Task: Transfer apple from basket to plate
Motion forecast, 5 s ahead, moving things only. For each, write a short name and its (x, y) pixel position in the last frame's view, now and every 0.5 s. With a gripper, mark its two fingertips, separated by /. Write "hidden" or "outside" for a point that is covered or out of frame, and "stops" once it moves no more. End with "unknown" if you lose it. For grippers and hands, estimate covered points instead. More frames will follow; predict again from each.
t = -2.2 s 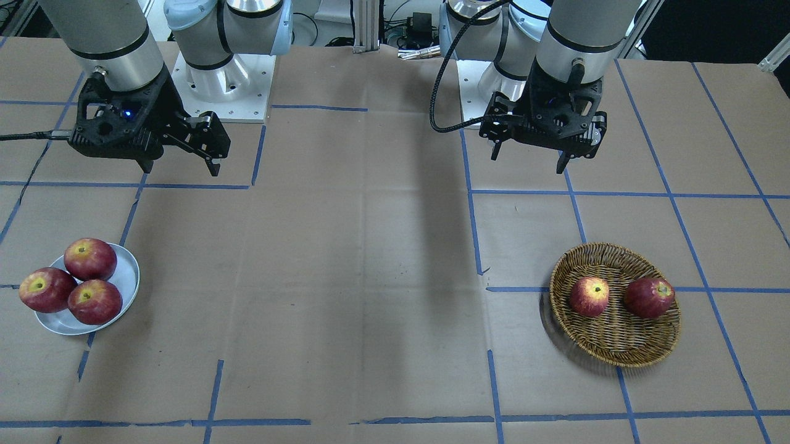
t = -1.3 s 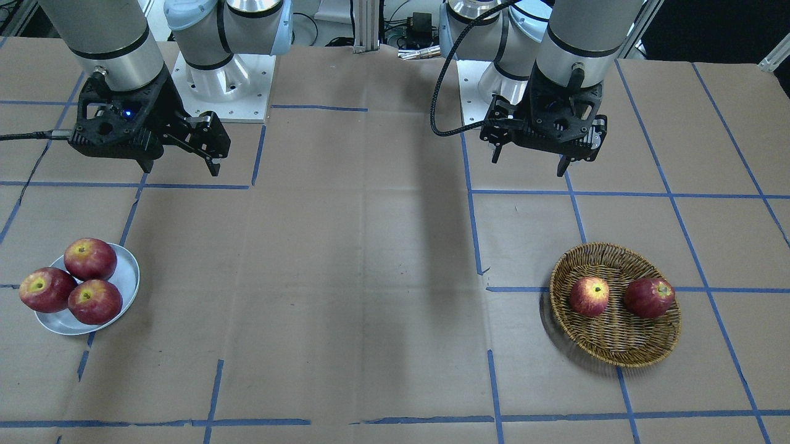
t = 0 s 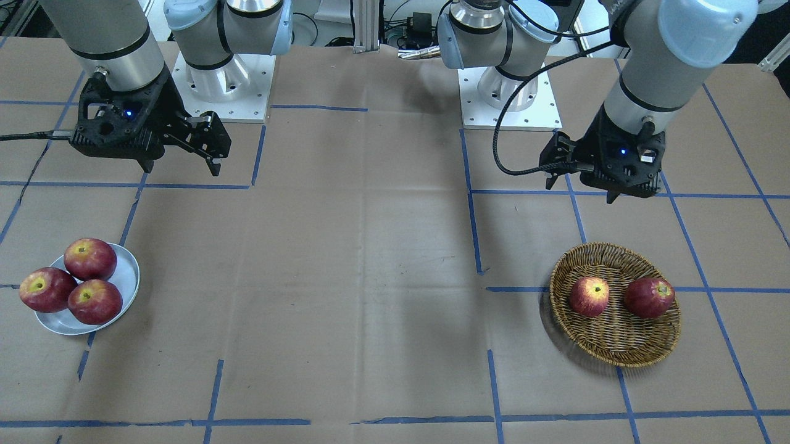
red-yellow apple: (590, 296) (590, 296) (590, 296) (590, 296) (590, 296) (539, 294) (463, 292) (386, 289) (365, 293) (359, 298) (359, 298)
robot's left gripper: (604, 201)/(550, 189) (628, 263)/(578, 247) (621, 296)/(577, 280) (615, 304)/(573, 289) (601, 305)/(569, 293) (585, 298)/(560, 291) (481, 285)/(454, 281) (391, 290)/(366, 286) (375, 298)/(351, 294) (374, 300)/(348, 296) (388, 286)/(341, 279)

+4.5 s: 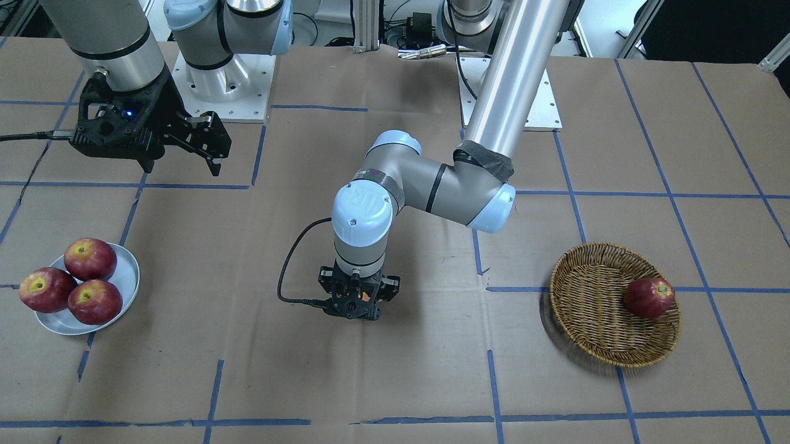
red-yellow apple: (359, 298) (359, 298) (359, 298) (359, 298) (359, 298) (359, 298) (359, 298) (359, 298) (343, 291) (310, 276) (222, 265)
robot's left gripper: (374, 300)/(348, 297) (387, 288)/(340, 281) (444, 223)/(388, 214) (530, 157)/(470, 144) (538, 156)/(479, 143) (536, 161)/(478, 149) (537, 165)/(479, 153) (545, 169)/(486, 158) stops
robot's right gripper: (216, 171)/(154, 168) (216, 171)/(154, 169) (217, 172)/(155, 169) (227, 178)/(166, 176) (315, 219)/(259, 217) (368, 259)/(318, 259) (379, 285)/(332, 286) (379, 294)/(335, 295) (370, 298)/(345, 299) (357, 282)/(328, 282) (245, 259)/(212, 259)

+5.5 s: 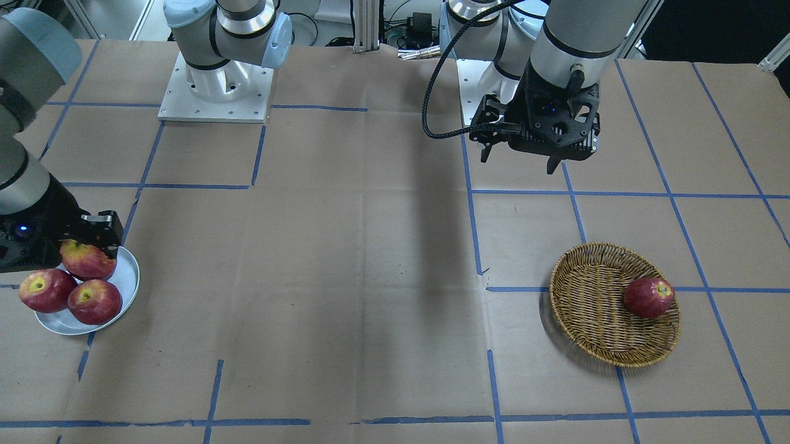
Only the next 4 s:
red-yellow apple: (83, 257) (65, 264) (53, 269) (56, 269) stops
robot's right gripper: (118, 255)/(84, 258) (68, 260)/(36, 265) (78, 270)/(48, 275) (82, 269)/(28, 277) (76, 253)/(15, 262) (117, 204)/(54, 208) (192, 167)/(131, 165) (217, 163)/(156, 161) (209, 164)/(146, 163)

